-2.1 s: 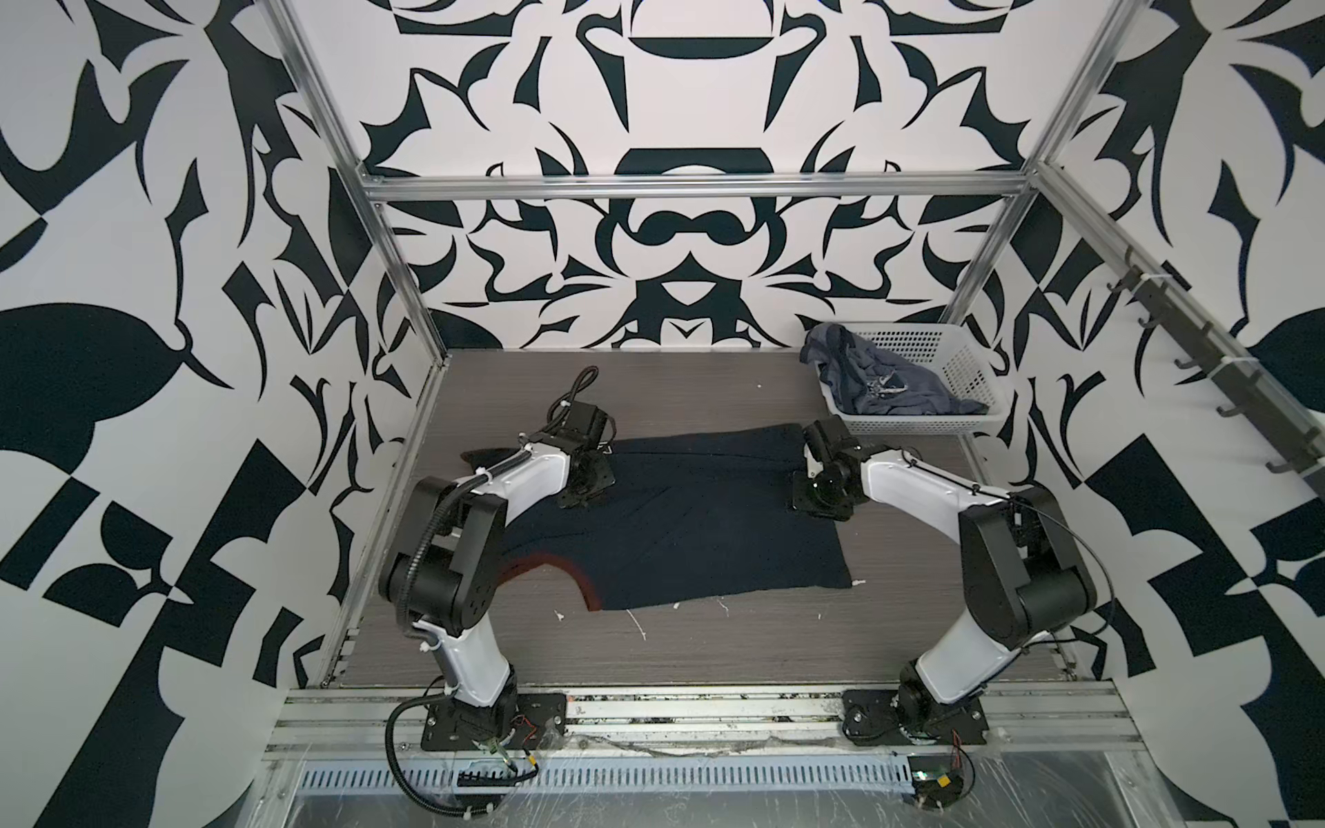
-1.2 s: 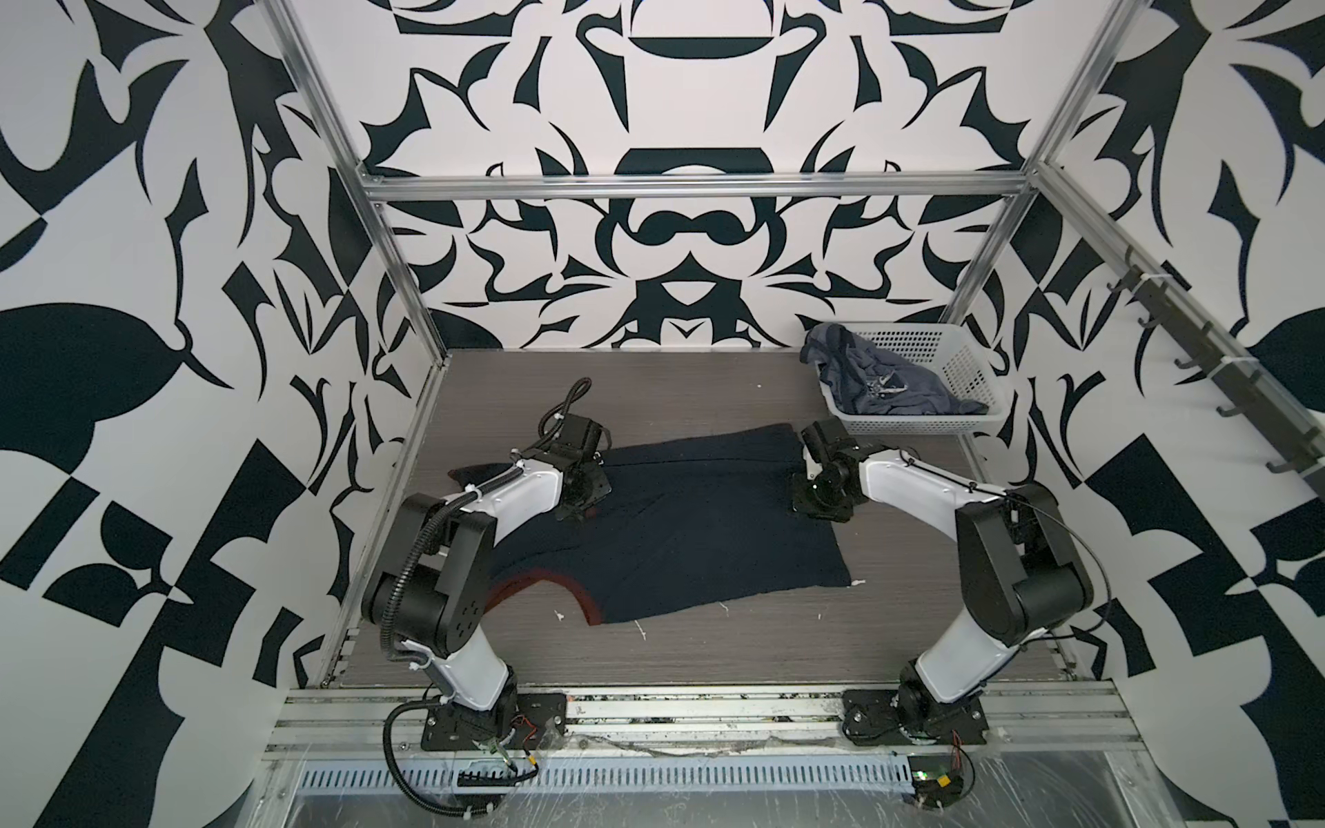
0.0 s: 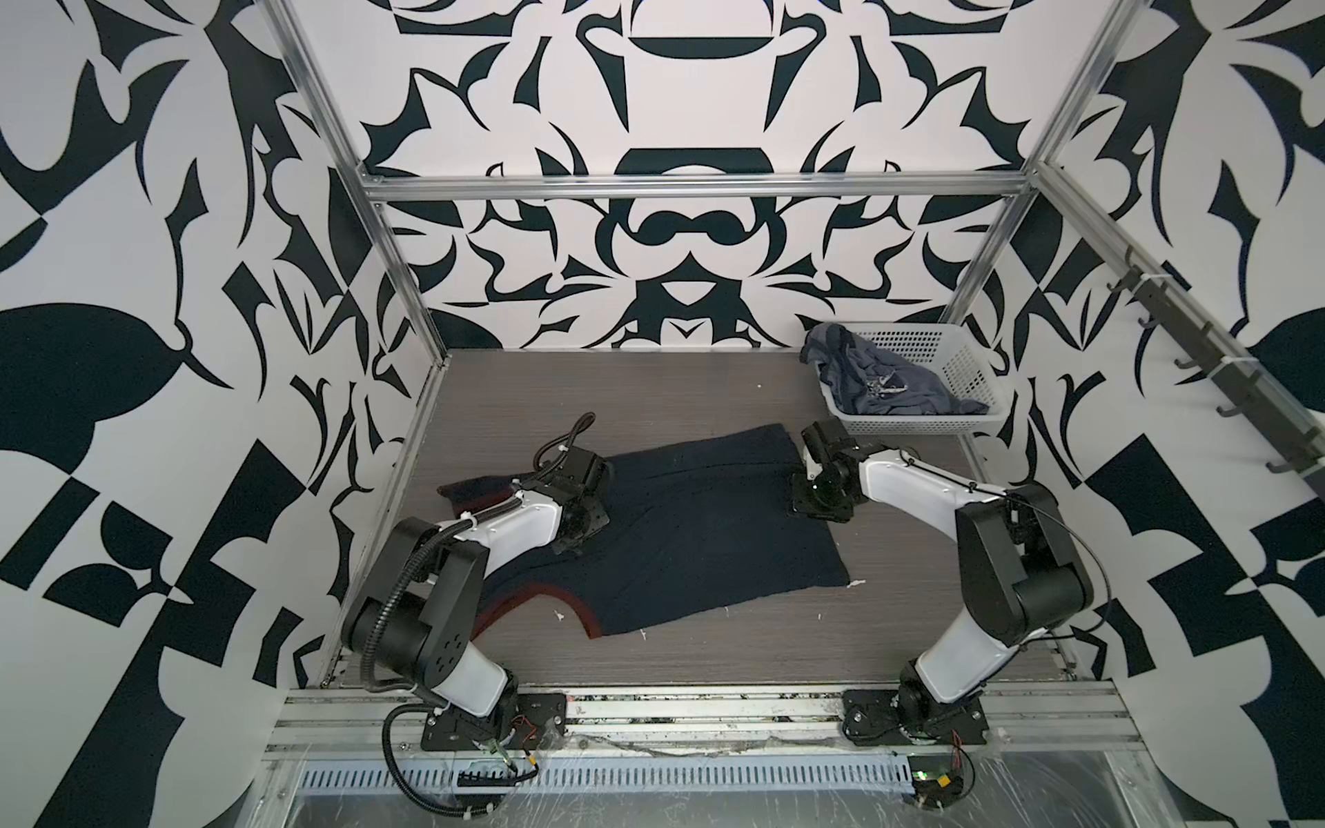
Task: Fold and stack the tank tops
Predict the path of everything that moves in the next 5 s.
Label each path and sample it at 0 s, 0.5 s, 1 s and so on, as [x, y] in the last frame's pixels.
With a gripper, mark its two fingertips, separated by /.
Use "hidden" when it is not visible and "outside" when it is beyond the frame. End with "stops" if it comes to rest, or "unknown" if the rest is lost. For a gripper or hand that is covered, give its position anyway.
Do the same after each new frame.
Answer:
navy tank top with red trim: [658, 532] [659, 532] [660, 532] [658, 495] [658, 495] [658, 495] [658, 495] [652, 487] [647, 478] stops
left gripper: [571, 551]/[582, 546] [582, 525]/[592, 521] [592, 499]/[602, 495] [602, 451]/[613, 447] [590, 532]/[611, 524] [584, 590]/[607, 580] [592, 590]/[604, 582] [591, 558]/[604, 551] [591, 526]/[603, 520] [592, 501]/[604, 494] [602, 499]/[614, 493]
right gripper: [799, 507]/[809, 513] [777, 490]/[789, 495] [756, 472]/[768, 476] [764, 449]/[776, 453] [824, 482]/[834, 507] [836, 540]/[847, 563] [832, 551]/[841, 561] [825, 515]/[833, 525] [817, 480]/[826, 490] [808, 453]/[816, 463] [788, 462]/[799, 470]

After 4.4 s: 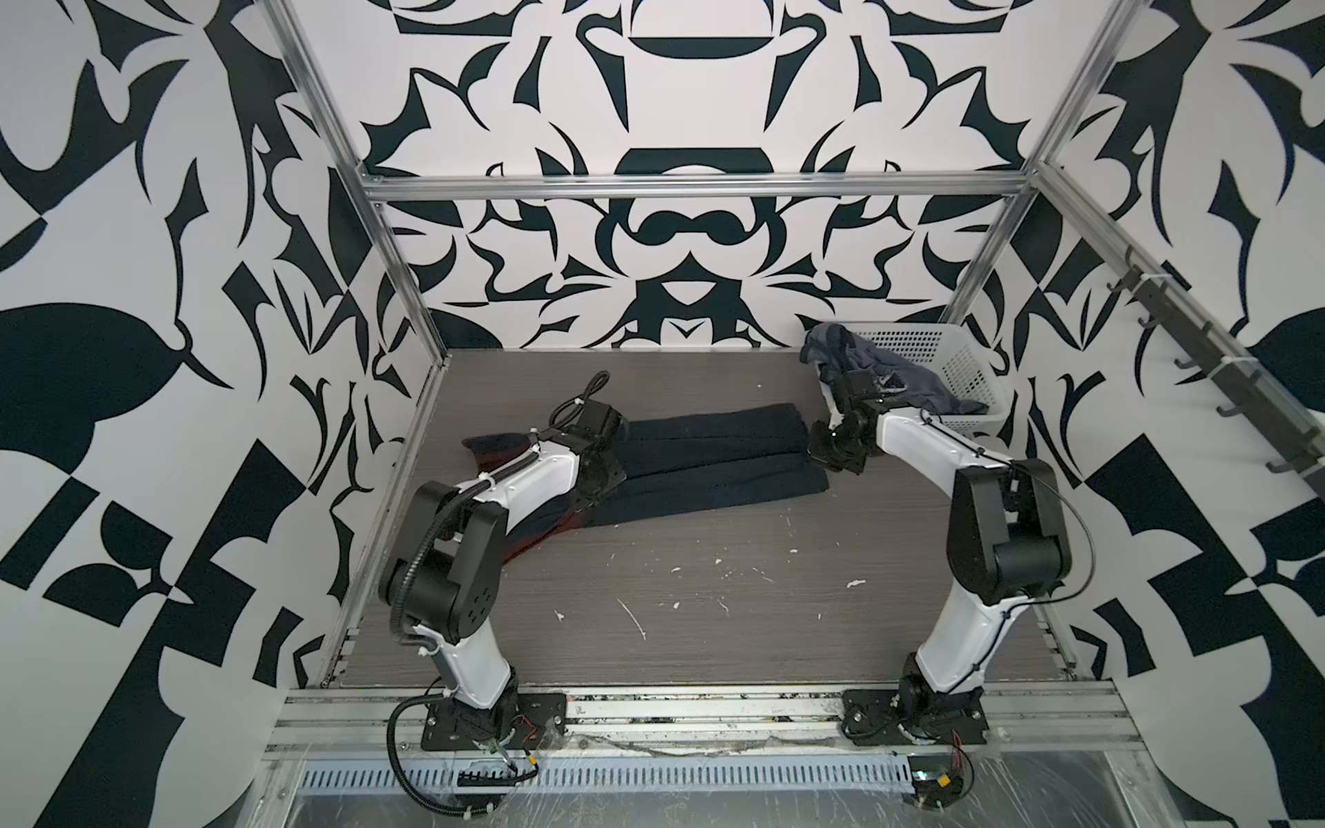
left gripper: [590, 501]/[602, 495] [600, 499]/[612, 493] [609, 498]/[622, 492] [610, 493]/[622, 487] [600, 484]/[612, 478] [562, 510]/[577, 499] [493, 573]/[507, 551] [487, 565]/[501, 544] [487, 546]/[497, 536] [474, 507]/[484, 499] [460, 513]/[472, 503]
right gripper: [812, 451]/[820, 462] [792, 460]/[802, 469] [772, 469]/[785, 476] [758, 465]/[773, 470] [761, 451]/[775, 456] [760, 461]/[775, 468] [747, 478]/[764, 484] [754, 486]/[770, 491] [756, 486]/[772, 491] stops

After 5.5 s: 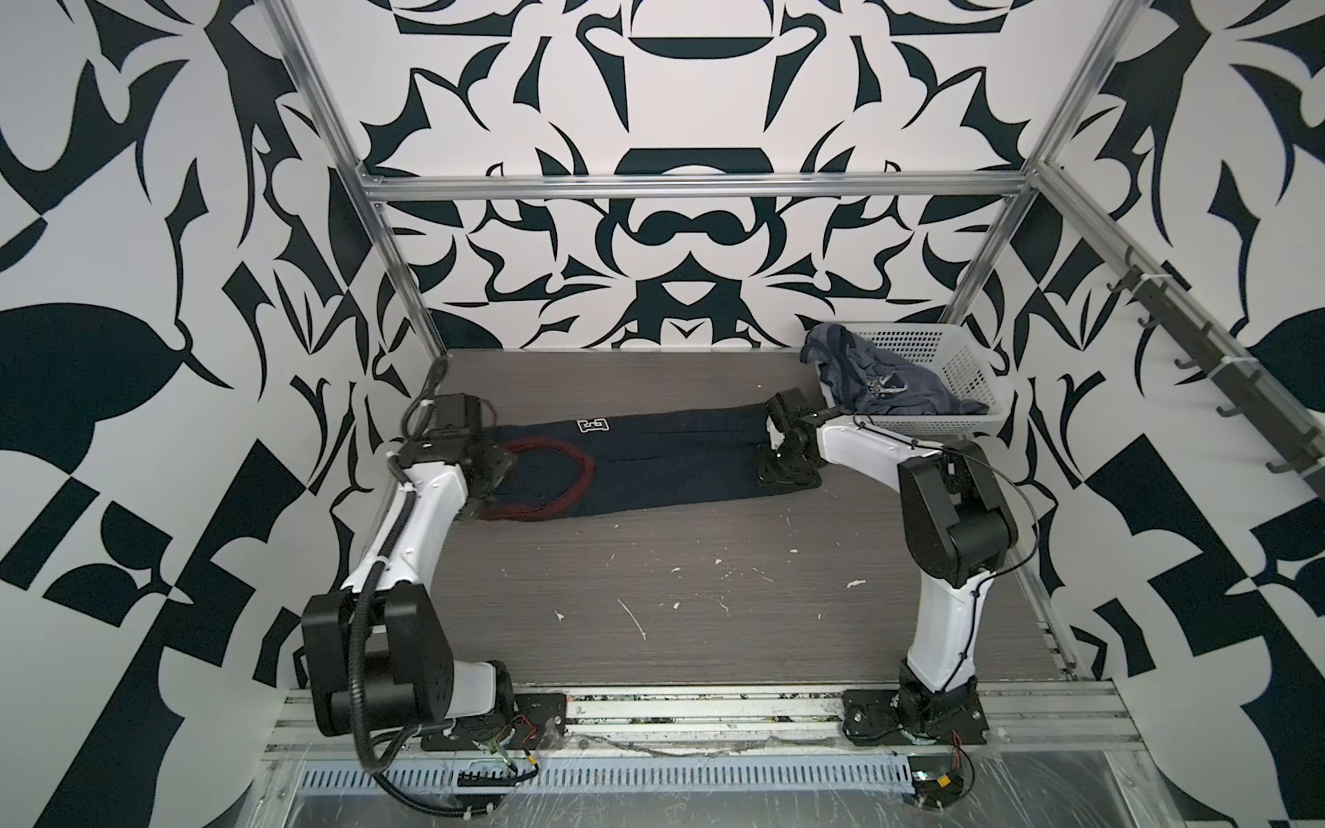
navy tank top with red trim: [640, 460] [640, 460] [640, 460] [640, 460] [640, 460] [641, 461] [643, 462] [665, 468] [687, 505] stops
left gripper: [482, 501]/[501, 480] [524, 517]/[547, 497] [505, 517]/[526, 497] [464, 511]/[480, 493] [466, 513]/[480, 494] [493, 506]/[515, 483] [513, 504]/[539, 481] [511, 480]/[532, 464] [580, 412]/[596, 400] [613, 385]/[631, 375] [633, 398]/[654, 389]
right gripper: [764, 478]/[781, 484] [766, 478]/[783, 484] [766, 478]/[783, 484] [766, 478]/[783, 484] [776, 463]/[791, 469] [761, 437]/[775, 443] [747, 424]/[761, 431] [764, 457]/[778, 462] [741, 563]/[754, 573] [739, 542]/[747, 559] [728, 565]/[737, 583]

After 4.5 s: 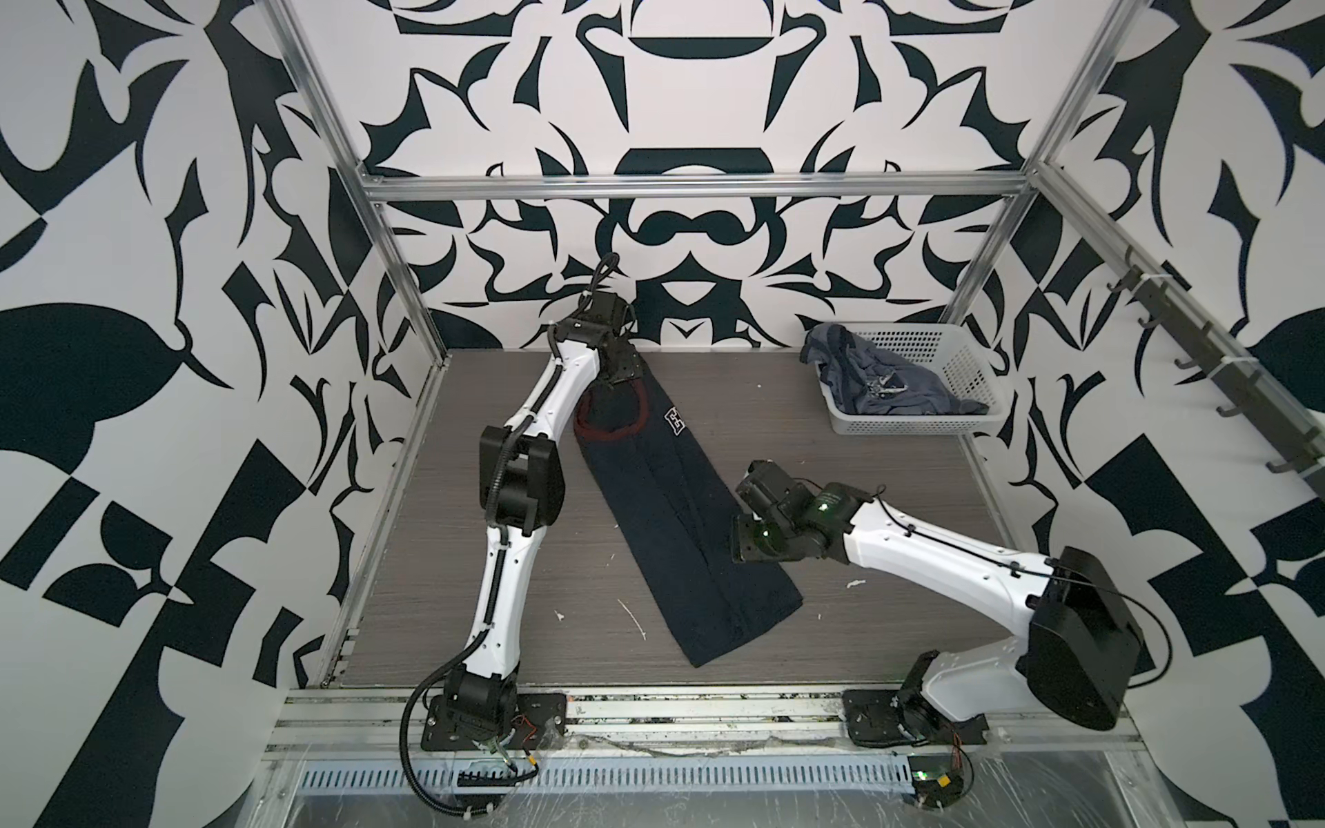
navy tank top with red trim: [685, 509] [680, 508] [675, 506] [671, 505] [671, 505] [671, 502] [674, 484] [676, 467] [680, 447] [681, 439] [681, 436]
left gripper: [613, 385]/[631, 375] [633, 398]/[654, 389] [654, 412]/[676, 403] [662, 424]/[687, 416] [628, 549]/[653, 536] [603, 642]/[627, 626] [619, 611]/[638, 598] [634, 580]/[648, 570] [632, 490]/[644, 483] [622, 450]/[634, 444] [620, 442]/[631, 436]
right gripper: [739, 542]/[747, 559] [728, 565]/[737, 583] [717, 588]/[727, 608] [723, 604]/[731, 625] [729, 614]/[738, 633] [736, 616]/[744, 634] [740, 589]/[748, 603] [744, 561]/[752, 573] [739, 471]/[747, 482] [725, 430]/[733, 439] [716, 422]/[725, 431]

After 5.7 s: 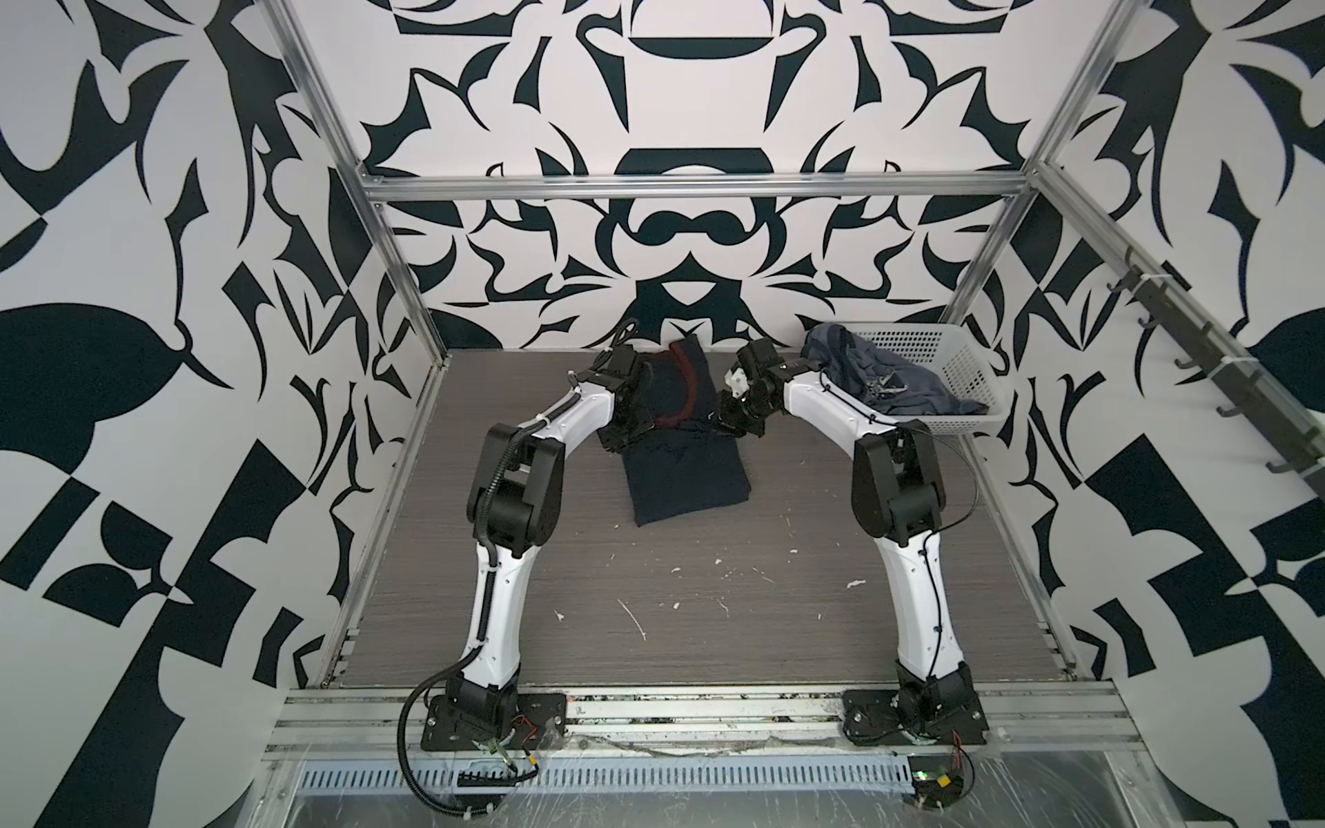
navy tank top with red trim: [681, 433] [680, 429] [679, 426] [679, 426] [679, 426] [677, 426] [684, 435] [702, 463] [711, 477] stops
left gripper: [621, 441]/[631, 435] [620, 438]/[630, 432] [617, 439]/[632, 431] [621, 478]/[642, 465] [631, 527]/[652, 514] [637, 521]/[650, 512] [636, 525]/[648, 516] [627, 552]/[643, 542] [637, 577]/[652, 567] [646, 582]/[659, 571] [652, 575]/[665, 566]
right gripper: [716, 418]/[727, 426] [714, 416]/[724, 424] [715, 405]/[726, 417] [730, 422]/[740, 440] [742, 470]/[751, 487] [738, 477]/[746, 488] [742, 500]/[750, 508] [758, 542]/[766, 551] [762, 564]/[770, 574] stops

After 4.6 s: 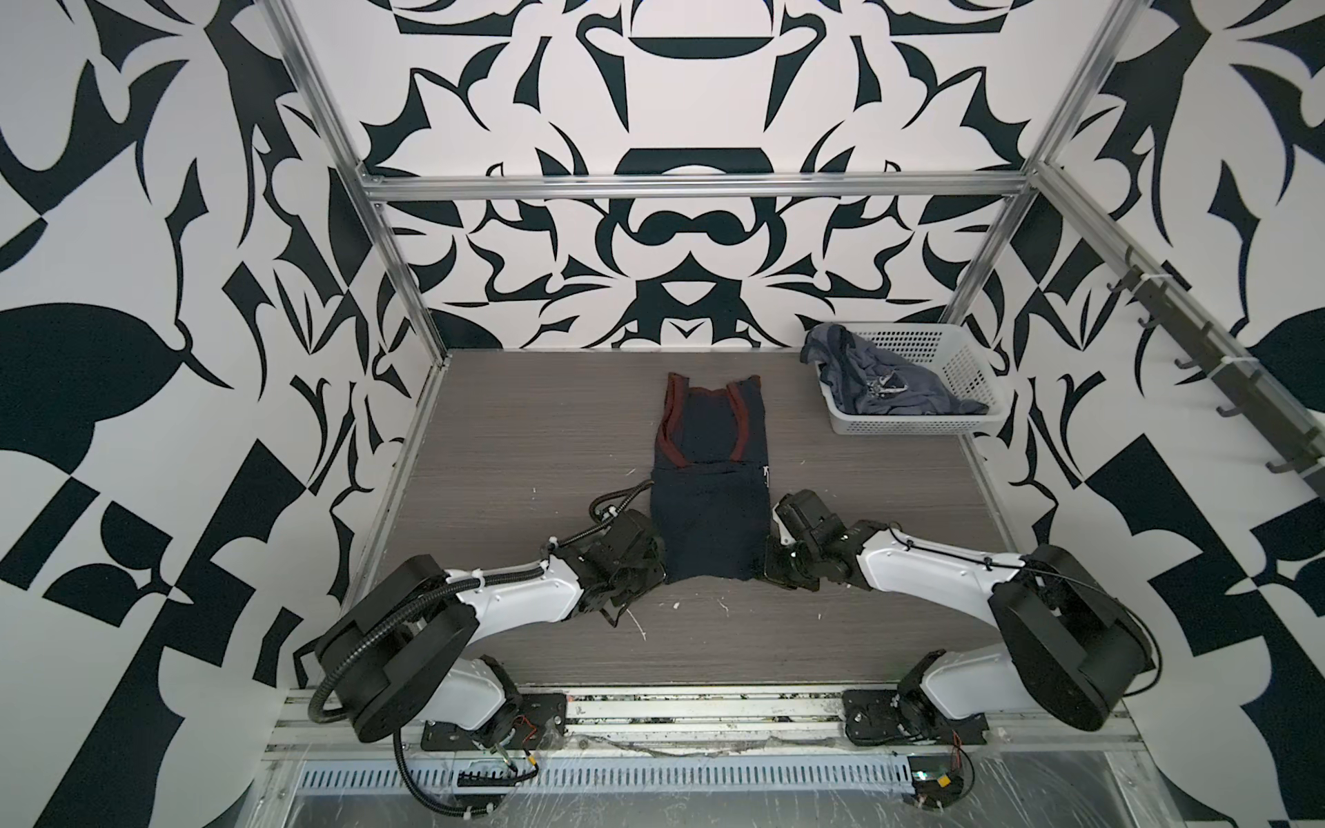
navy tank top with red trim: [712, 478] [717, 480] [713, 465] [711, 440] [709, 433] [707, 429] [706, 426] [708, 426] [692, 428] [642, 436] [602, 443]
left gripper: [648, 582]/[660, 571] [653, 573]/[666, 564] [654, 527]/[665, 518] [652, 441]/[662, 433] [651, 395]/[660, 386] [646, 386]/[660, 375] [643, 382]/[662, 365] [649, 390]/[664, 378] [641, 392]/[655, 381] [607, 385]/[627, 372] [595, 392]/[618, 379]
right gripper: [764, 567]/[772, 578] [771, 571]/[779, 581] [767, 535]/[776, 545] [763, 446]/[771, 455] [760, 393]/[768, 401] [757, 381]/[768, 394] [759, 378]/[775, 399] [758, 390]/[769, 406] [744, 397]/[756, 407] [710, 396]/[725, 410] [700, 410]/[715, 428]

